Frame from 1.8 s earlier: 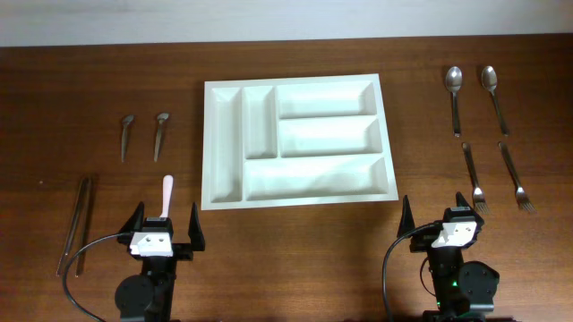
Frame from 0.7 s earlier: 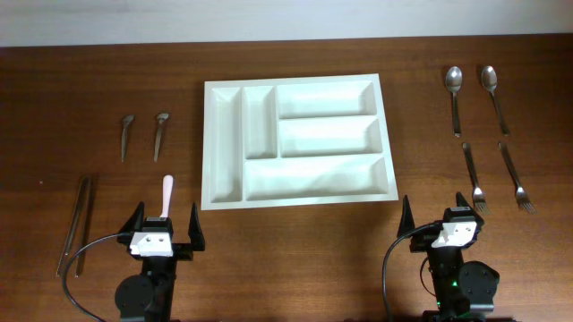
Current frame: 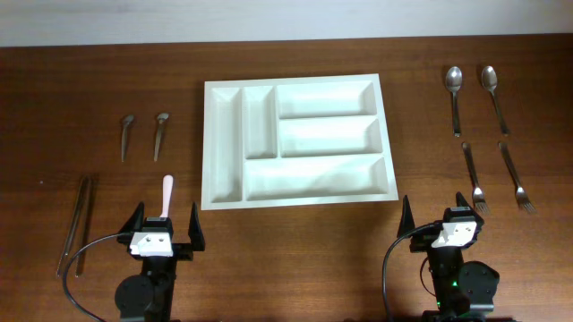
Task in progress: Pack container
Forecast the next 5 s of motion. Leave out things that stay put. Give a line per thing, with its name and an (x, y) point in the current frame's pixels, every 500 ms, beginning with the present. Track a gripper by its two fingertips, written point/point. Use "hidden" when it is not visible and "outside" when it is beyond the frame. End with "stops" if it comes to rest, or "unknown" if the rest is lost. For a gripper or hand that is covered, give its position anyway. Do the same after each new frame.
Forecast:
robot's right gripper: (407, 197)/(455, 194) (407, 197)/(455, 194) (406, 197)/(455, 194) (449, 159)/(511, 158) (482, 73)/(538, 63) (475, 85)/(520, 79) (470, 100)/(513, 94) (474, 108)/(518, 103) (467, 160)/(512, 158) (478, 172)/(521, 169) (467, 183)/(508, 179)

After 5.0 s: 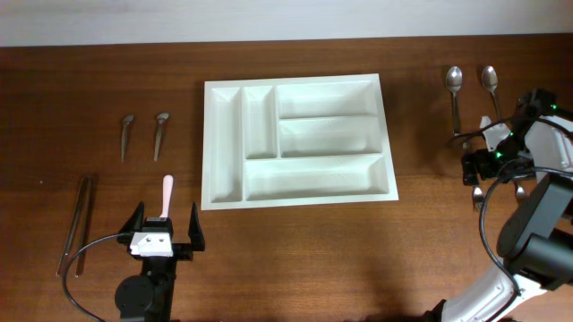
metal fork: (475, 180) (475, 180) (475, 180) (474, 179) (474, 178) (468, 149) (427, 92) (356, 75) (331, 100) (327, 101) (328, 112)
robot's right gripper: (466, 183)/(507, 179) (457, 190)/(495, 187) (459, 185)/(490, 183) (471, 184)/(478, 183) (475, 183)/(475, 183) (473, 169)/(473, 169) (426, 74)/(426, 74) (352, 72)/(352, 72) (329, 103)/(329, 103) (325, 95)/(325, 96) (327, 99)/(327, 104)

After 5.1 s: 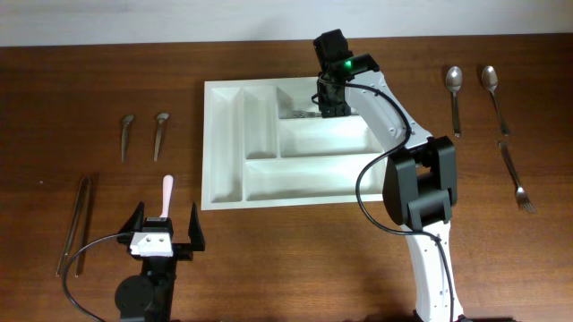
metal fork: (517, 180) (517, 180) (517, 180) (517, 180) (517, 180) (517, 180) (516, 179) (515, 178) (514, 177) (513, 172) (500, 140)
robot's right gripper: (327, 99)/(327, 104) (344, 57)/(363, 86) (490, 72)/(543, 80) (492, 162)/(537, 160) (509, 177)/(551, 176) (502, 180)/(540, 179) (493, 182)/(530, 179) (492, 183)/(528, 180) (505, 182)/(516, 181) (511, 181)/(511, 181) (508, 151)/(508, 151)

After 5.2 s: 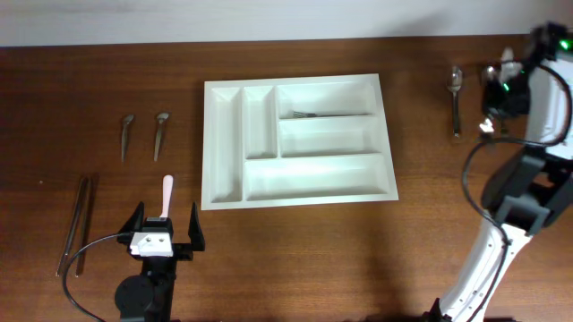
metal fork: (489, 110) (398, 77) (335, 84) (327, 101) stops
robot's right gripper: (486, 111)/(486, 111) (383, 68)/(383, 68) (326, 84)/(326, 84) (327, 101)/(327, 101) (327, 82)/(331, 98) (399, 38)/(437, 53) (458, 67)/(501, 67) (442, 90)/(481, 91) (439, 92)/(477, 91) (441, 94)/(479, 93) (436, 102)/(473, 101)

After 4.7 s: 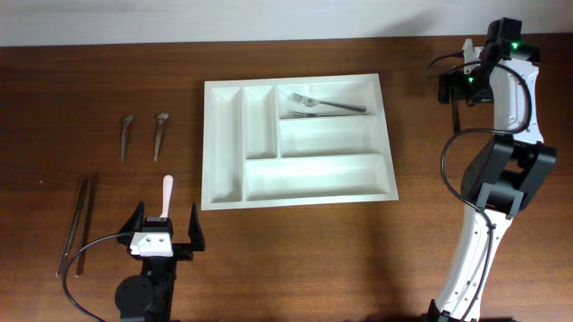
large metal spoon: (455, 97) (455, 97) (455, 97) (455, 97) (455, 97) (455, 97) (454, 96) (454, 96) (459, 72) (441, 58) (408, 66)
robot's right gripper: (440, 98)/(477, 97) (435, 103)/(472, 101) (432, 109)/(468, 107) (436, 105)/(464, 104) (438, 107)/(466, 106) (441, 107)/(462, 106) (450, 104)/(455, 104) (452, 103)/(453, 103) (464, 71)/(465, 71) (433, 62)/(433, 62) (399, 67)/(399, 67)

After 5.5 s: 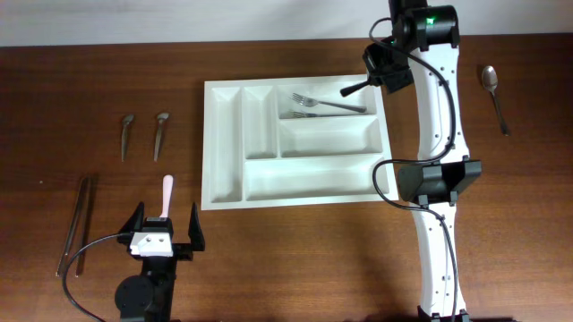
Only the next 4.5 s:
large metal spoon: (377, 79) (358, 90) (343, 101) (345, 108) (346, 108) (354, 105) (353, 106) (356, 103) (358, 99) (341, 102)
robot's right gripper: (370, 81)/(370, 81) (338, 89)/(338, 89) (338, 106)/(338, 106) (337, 110)/(337, 110) (343, 108)/(343, 108) (347, 107)/(347, 107) (348, 106)/(349, 107) (351, 106)/(351, 106) (359, 97)/(360, 98) (337, 105)/(337, 105)

